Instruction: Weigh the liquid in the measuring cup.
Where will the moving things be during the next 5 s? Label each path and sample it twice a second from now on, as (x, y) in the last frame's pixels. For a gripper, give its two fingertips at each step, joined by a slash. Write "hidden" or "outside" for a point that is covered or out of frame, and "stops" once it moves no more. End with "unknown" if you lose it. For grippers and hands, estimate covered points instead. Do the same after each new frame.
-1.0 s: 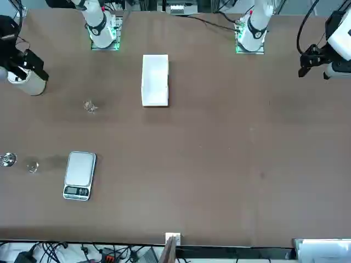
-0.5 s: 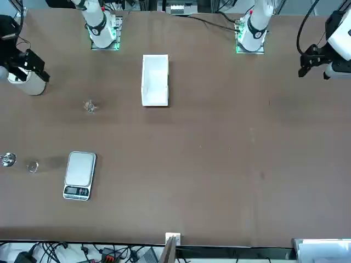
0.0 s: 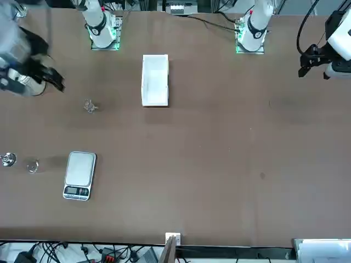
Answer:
left gripper: (40, 83)/(63, 90) (80, 106)/(98, 114) (91, 122)/(105, 132) (96, 122)/(104, 135) (98, 110)/(97, 125) (97, 104)/(92, 119) (94, 99)/(88, 115) (92, 96)/(85, 112) (91, 96)/(84, 111) (90, 96)/(83, 109) (88, 99)/(82, 111)

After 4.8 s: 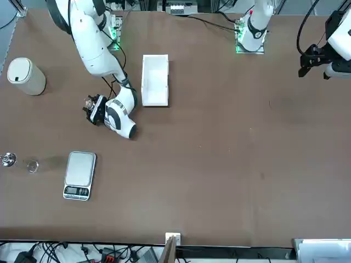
small clear measuring cup: (89, 105) (87, 109) (84, 115) (83, 130) (82, 151) (79, 164) (77, 168) stops
left gripper: (89, 97)/(83, 108) (86, 102)/(81, 113) (82, 108)/(79, 121) (79, 123)/(78, 138) (78, 144)/(80, 160) (73, 158)/(76, 173) (70, 161)/(74, 178) (74, 159)/(78, 176) (84, 152)/(89, 171) (88, 150)/(96, 165) (68, 135)/(84, 145)

